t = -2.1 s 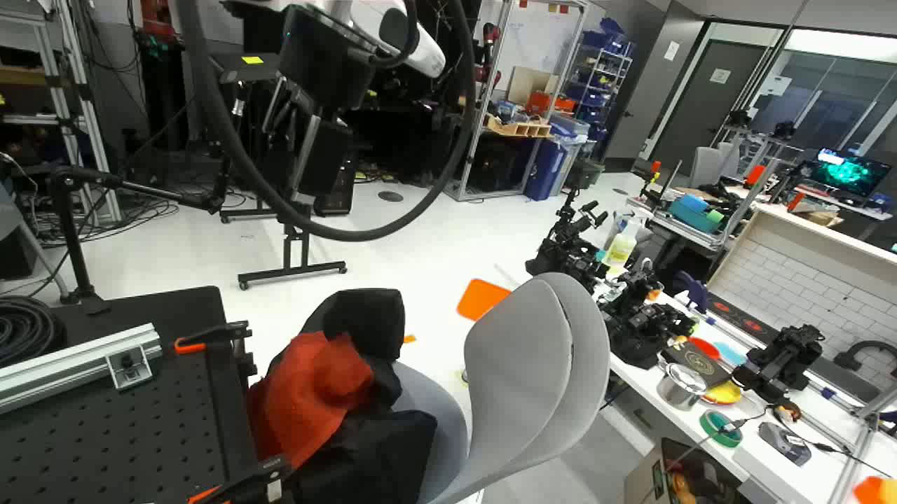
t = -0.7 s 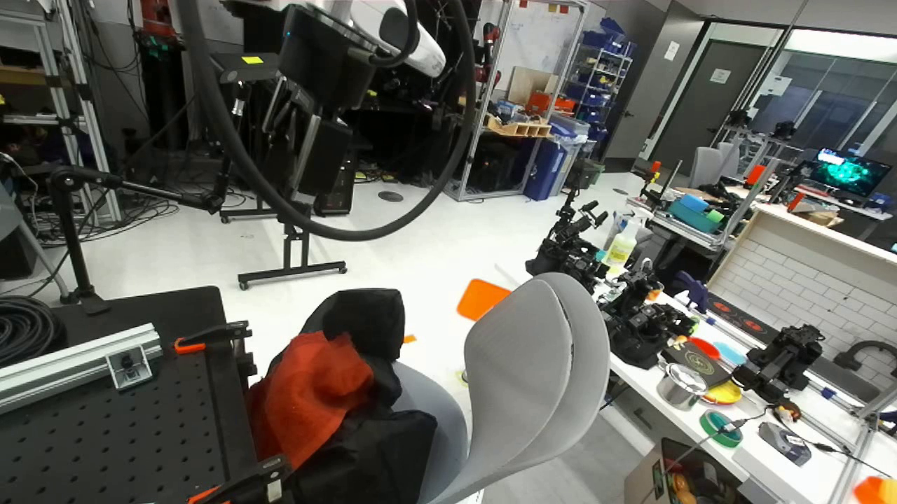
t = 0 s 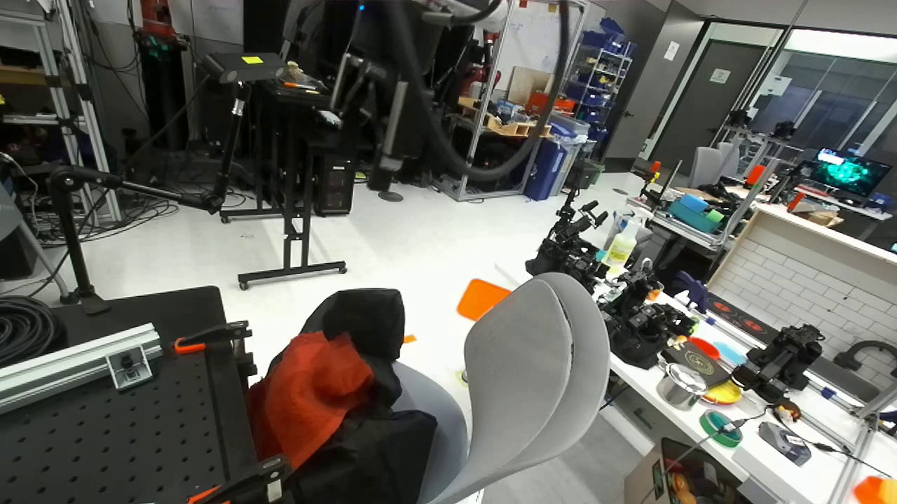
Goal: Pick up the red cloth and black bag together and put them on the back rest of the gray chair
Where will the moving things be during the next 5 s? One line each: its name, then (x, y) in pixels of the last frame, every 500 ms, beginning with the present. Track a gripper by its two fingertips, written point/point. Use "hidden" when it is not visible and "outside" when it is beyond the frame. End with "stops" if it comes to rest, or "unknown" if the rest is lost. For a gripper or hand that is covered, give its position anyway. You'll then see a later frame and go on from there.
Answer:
gripper: (376, 190)/(345, 160) (489, 159)/(443, 141) (469, 194)/(433, 176) (470, 191)/(434, 174) (428, 218)/(396, 200) (372, 262)/(343, 245) (337, 305)/(307, 285) (318, 339)/(286, 318) (317, 363)/(288, 341) (319, 369)/(307, 360) (323, 358)/(321, 357)

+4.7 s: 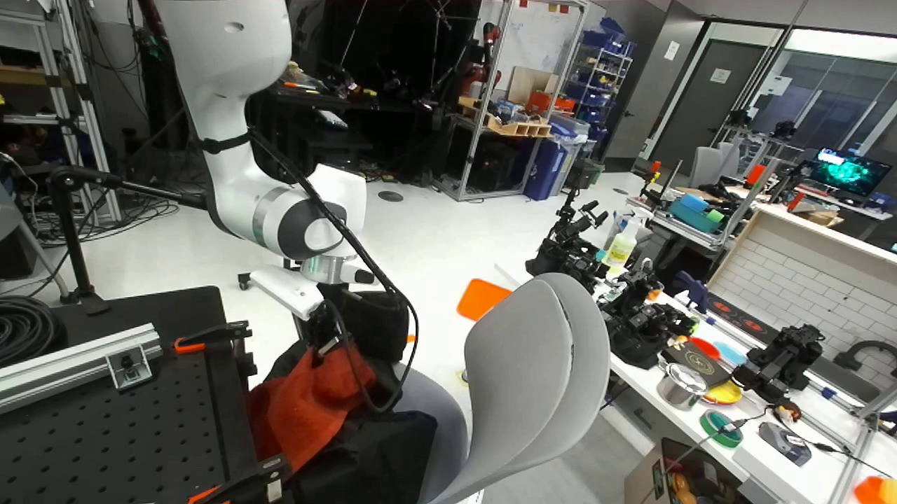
red cloth: (308, 400) (316, 394) (373, 360) (441, 316) (528, 283) (622, 249) (687, 241) (689, 238) (610, 304) (585, 320) (585, 322)
black bag: (350, 407) (357, 403) (392, 389) (448, 354) (515, 324) (595, 296) (646, 291) (647, 293) (594, 339) (584, 351) (584, 351)
gripper: (318, 365)/(315, 362) (336, 348)/(334, 347) (397, 307)/(395, 306) (488, 260)/(485, 259) (605, 233)/(601, 231) (745, 194)/(739, 193) (809, 185)/(802, 184) (811, 173)/(803, 171) (648, 271)/(644, 269) (605, 310)/(602, 308) (611, 315)/(594, 304)

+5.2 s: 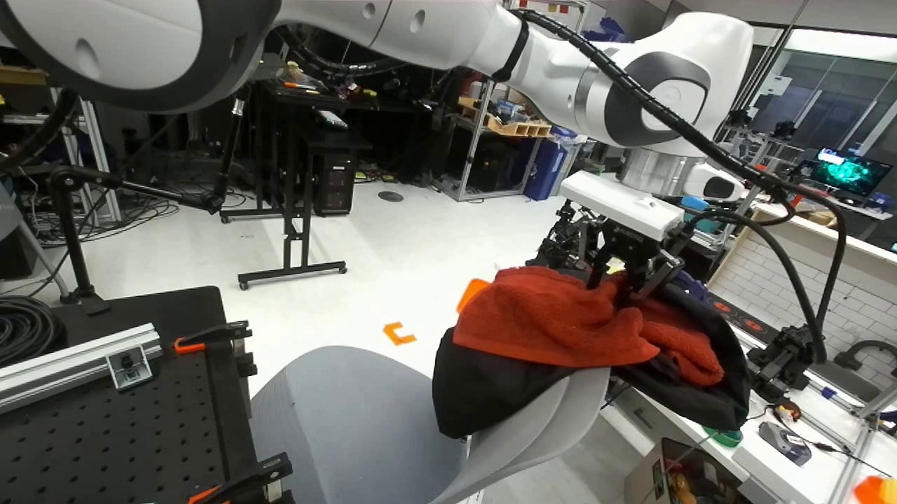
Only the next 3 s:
gripper: (622, 310)/(594, 292) (707, 241)/(638, 216) (681, 183)/(613, 163) (569, 188)/(525, 172) (509, 216)/(474, 204) (433, 263)/(404, 249) (356, 308)/(329, 290)

